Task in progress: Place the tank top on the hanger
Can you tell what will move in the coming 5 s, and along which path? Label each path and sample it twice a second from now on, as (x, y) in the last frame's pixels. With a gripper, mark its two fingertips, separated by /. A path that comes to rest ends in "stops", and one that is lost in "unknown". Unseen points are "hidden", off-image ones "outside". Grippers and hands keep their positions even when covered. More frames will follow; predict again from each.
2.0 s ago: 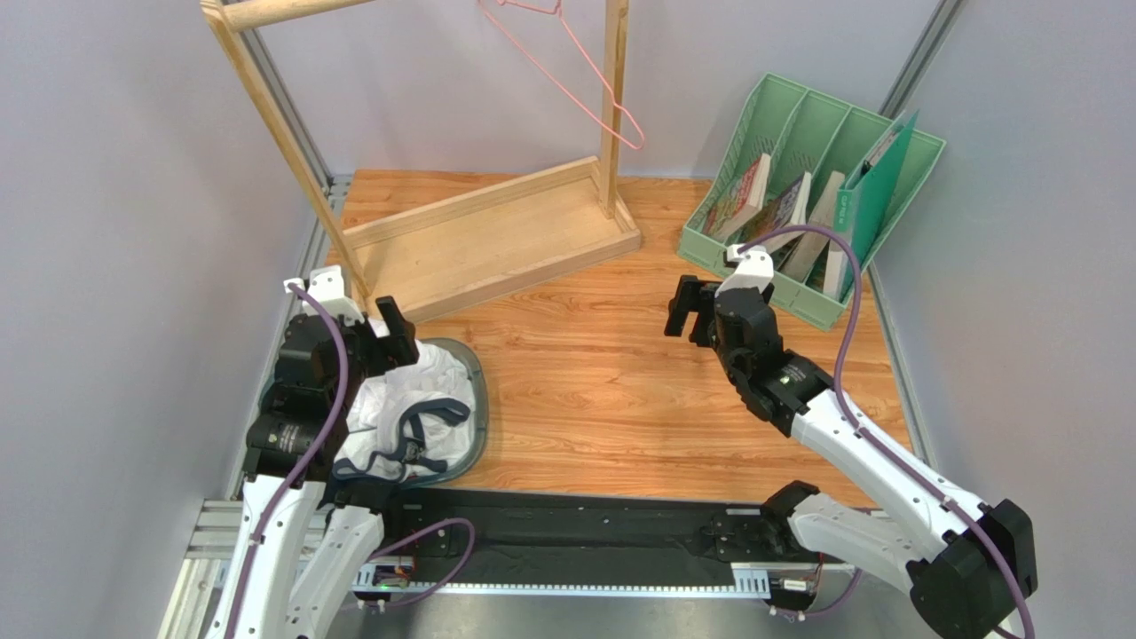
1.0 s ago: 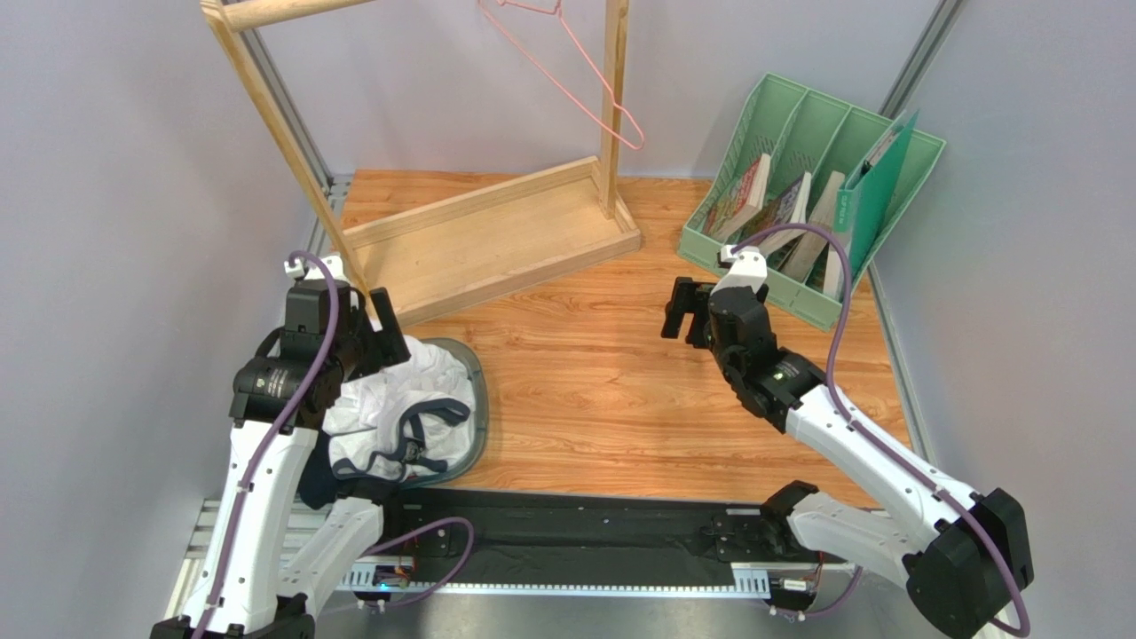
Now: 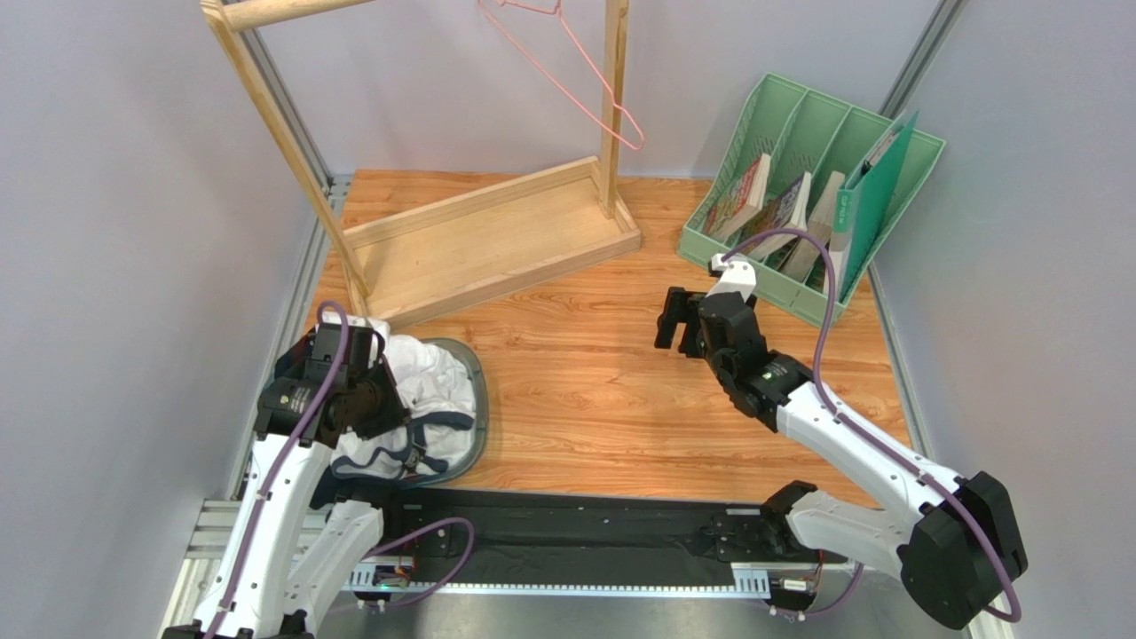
white tank top with navy trim: (403, 410) (385, 367) (333, 291) (413, 219) (562, 200) (593, 302) (594, 327) stops
robot's left gripper: (407, 419)/(407, 419) (365, 295)/(365, 295) (276, 192)/(276, 192) (393, 78)/(393, 78) (560, 104)/(560, 104) (581, 241)/(581, 241) (541, 309)/(584, 328) (489, 305)/(535, 317) (455, 311)/(500, 316) (456, 320)/(499, 324) (446, 336)/(490, 337)
robot's right gripper: (659, 322)/(706, 325) (665, 315)/(712, 319) (671, 308)/(719, 312) (685, 292)/(734, 297) (703, 293)/(753, 301) (708, 296)/(759, 308) (703, 306)/(754, 316) (699, 304)/(751, 309) (675, 201)/(733, 188) (606, 143)/(656, 120) (597, 119)/(642, 96)

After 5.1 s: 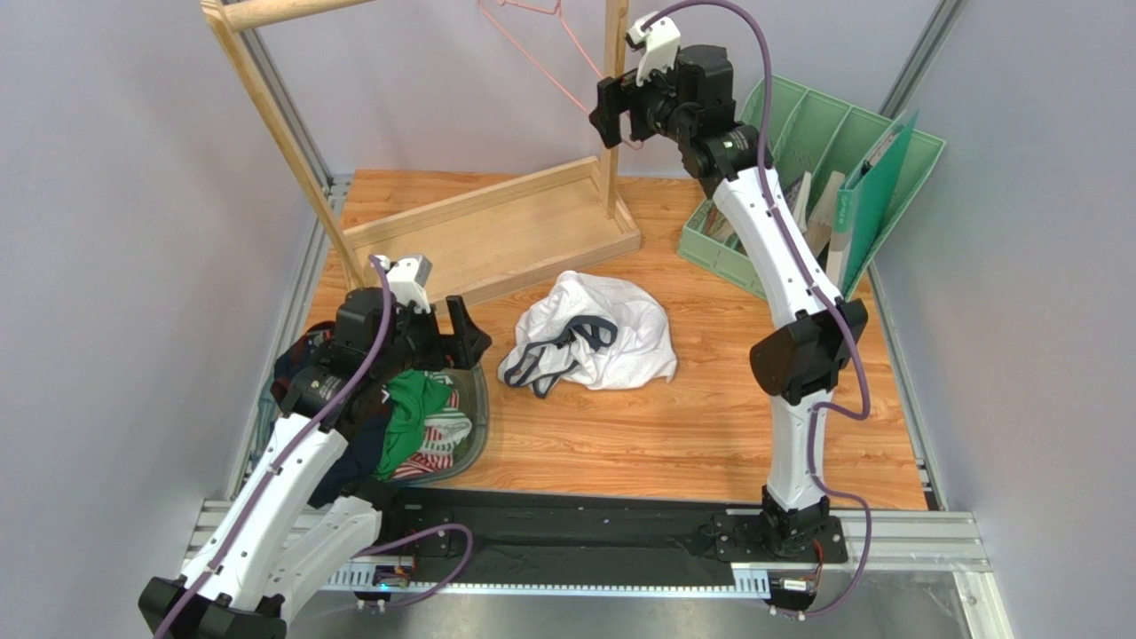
pink wire hanger: (566, 53) (566, 53) (554, 53) (550, 59) (557, 68) (592, 131) (637, 177) (651, 201) (644, 208) (616, 244) (592, 301)
robot's left gripper: (444, 337)/(488, 338) (441, 339)/(486, 339) (439, 342)/(484, 342) (437, 343)/(483, 343) (443, 345)/(488, 345) (473, 352)/(514, 355) (505, 354)/(542, 360) (513, 362)/(530, 364) (515, 346)/(515, 346) (491, 302)/(491, 302) (479, 280)/(479, 280)
robot's right gripper: (594, 117)/(637, 95) (600, 121)/(611, 114) (599, 119)/(599, 119) (592, 93)/(592, 93) (614, 133)/(614, 133) (649, 207)/(649, 207) (699, 267)/(699, 267) (721, 280)/(721, 280) (721, 286)/(721, 286) (704, 320)/(704, 320) (671, 366)/(671, 366)

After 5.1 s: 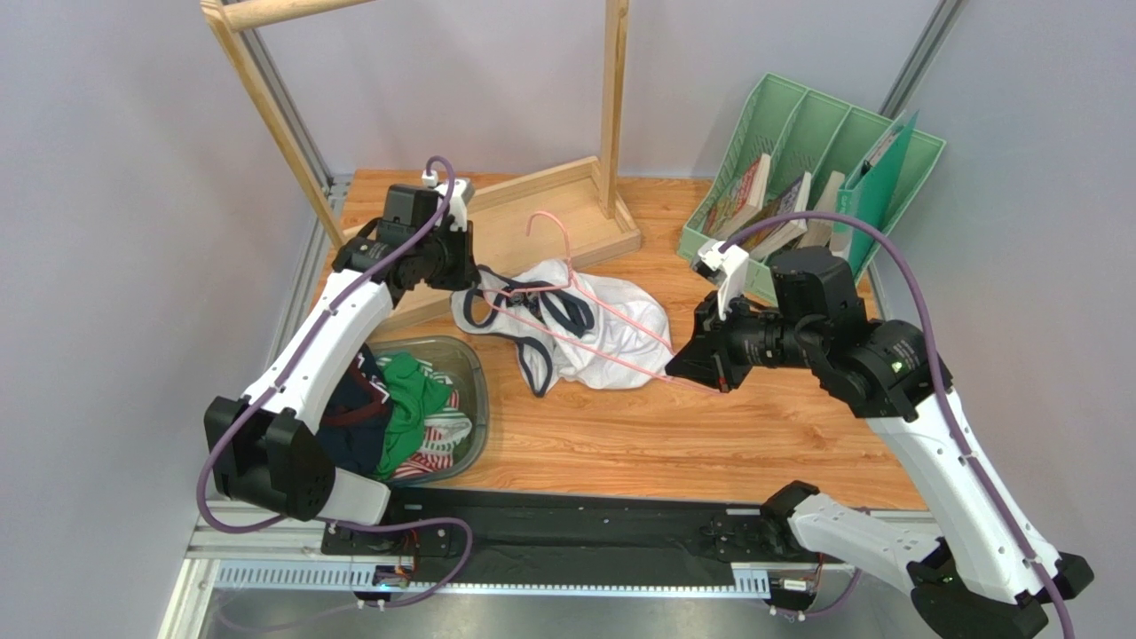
pink wire hanger: (588, 311) (578, 304) (568, 299) (563, 290) (559, 284) (557, 279) (558, 275) (558, 272) (552, 276) stops
robot's left gripper: (479, 278)/(479, 278) (482, 274)/(482, 274) (490, 270)/(490, 270) (503, 259)/(503, 259) (486, 251)/(519, 261) (448, 234)/(489, 248) (460, 230)/(486, 260) (456, 222)/(477, 252) (473, 255)/(480, 269) (483, 267)/(483, 267) (479, 277)/(479, 277)
robot's right gripper: (670, 367)/(670, 367) (654, 353)/(654, 353) (642, 342)/(642, 342) (633, 334)/(633, 334) (630, 330)/(630, 330) (622, 325)/(622, 325) (628, 319)/(628, 319) (631, 315)/(631, 315) (634, 309)/(634, 309) (635, 306)/(635, 306) (632, 295)/(637, 291)

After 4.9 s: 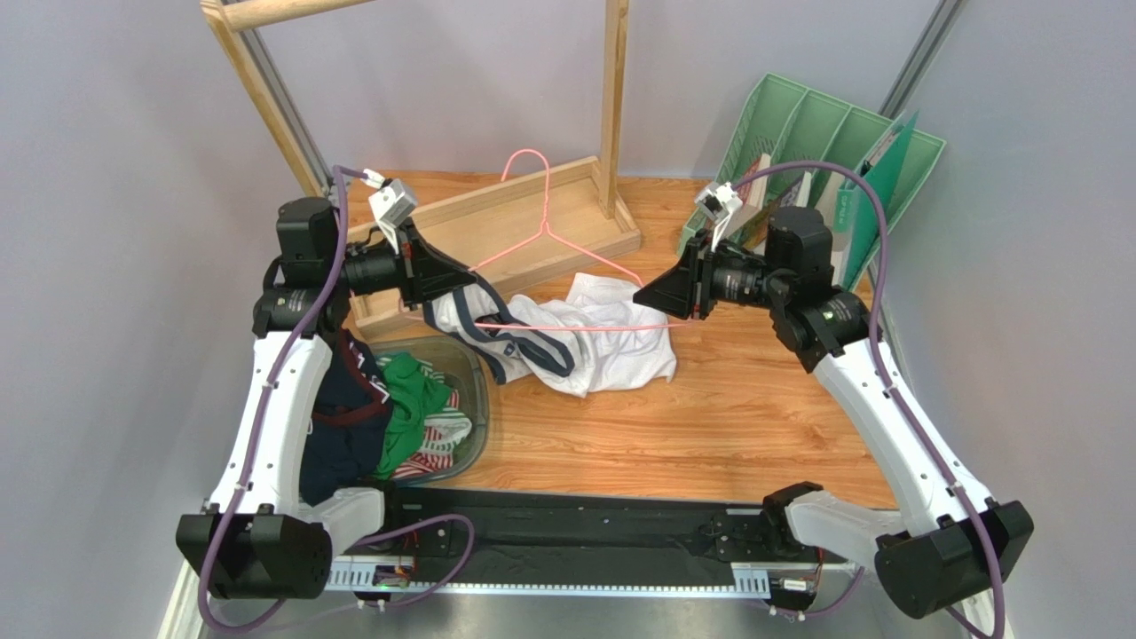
pink wire hanger: (543, 277) (550, 282) (555, 292) (539, 286) (525, 279) (519, 274) (515, 278) (514, 285) (516, 289) (519, 293) (521, 298)
robot's left gripper: (479, 276)/(479, 276) (489, 296)/(489, 296) (492, 306)/(492, 306) (479, 297)/(479, 297) (473, 290)/(473, 290) (470, 289)/(470, 289) (467, 291)/(467, 291) (456, 305)/(456, 305) (460, 307)/(460, 307) stops
robot's right gripper: (632, 296)/(636, 293) (634, 279)/(652, 270) (661, 258)/(690, 248) (680, 260)/(715, 249) (580, 378)/(608, 365) (552, 380)/(578, 371) (552, 367)/(561, 363) (603, 319)/(603, 319) (631, 312)/(631, 312) (649, 298)/(649, 298) (652, 282)/(652, 282)

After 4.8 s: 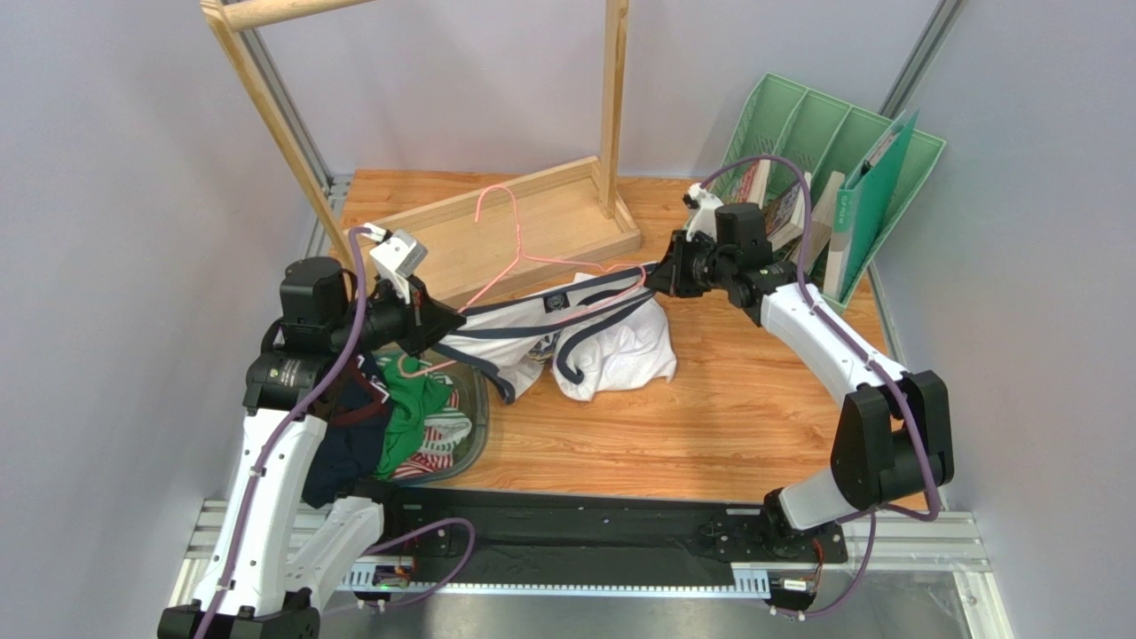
pink wire hanger: (522, 296) (521, 299) (524, 296) (526, 296) (537, 302) (543, 304) (540, 296) (530, 282) (519, 272) (521, 278) (534, 291)
robot's left gripper: (462, 316)/(462, 316) (458, 318)/(458, 318) (460, 313)/(460, 313) (459, 309)/(459, 309) (467, 317)/(467, 317) (473, 318)/(473, 318) (474, 308)/(474, 308) (469, 298)/(469, 298) (458, 292)/(458, 292) (458, 296)/(458, 296) (464, 302)/(464, 302)
robot's right gripper: (652, 283)/(652, 283) (655, 286)/(655, 286) (660, 274)/(660, 274) (668, 284)/(668, 284) (671, 281)/(671, 281) (663, 266)/(663, 266) (615, 273)/(615, 273) (612, 291)/(613, 292) (589, 293)/(624, 289) (619, 268)/(659, 246) (609, 269)/(633, 229)

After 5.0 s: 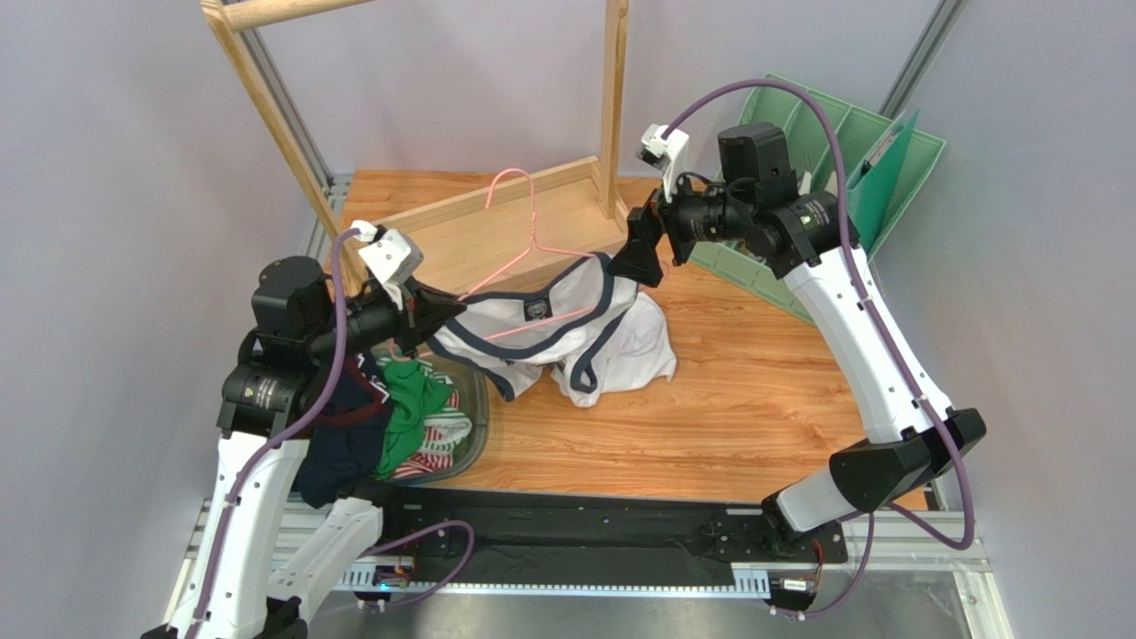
white tank top with navy trim: (559, 334) (556, 339) (555, 341) (554, 345) (558, 344) (566, 328) (575, 283) (579, 213) (586, 185) stops
pink wire hanger: (534, 291) (536, 296) (537, 296) (539, 294) (552, 287) (567, 265) (596, 194) (591, 94) (603, 46) stops
robot's left gripper: (464, 301)/(464, 301) (460, 308)/(460, 308) (460, 308)/(460, 308) (461, 295)/(461, 295) (455, 265)/(473, 285) (452, 240)/(484, 270) (438, 246)/(474, 270) (432, 268)/(469, 291) (424, 290)/(463, 311) stops
robot's right gripper: (609, 268)/(634, 229) (603, 292)/(614, 258) (602, 299)/(608, 274) (603, 299)/(603, 299) (611, 298)/(611, 298) (612, 284)/(612, 283) (635, 224)/(635, 224) (616, 116)/(617, 116) (626, 68)/(626, 67) (628, 57)/(628, 57) (615, 67)/(616, 67)

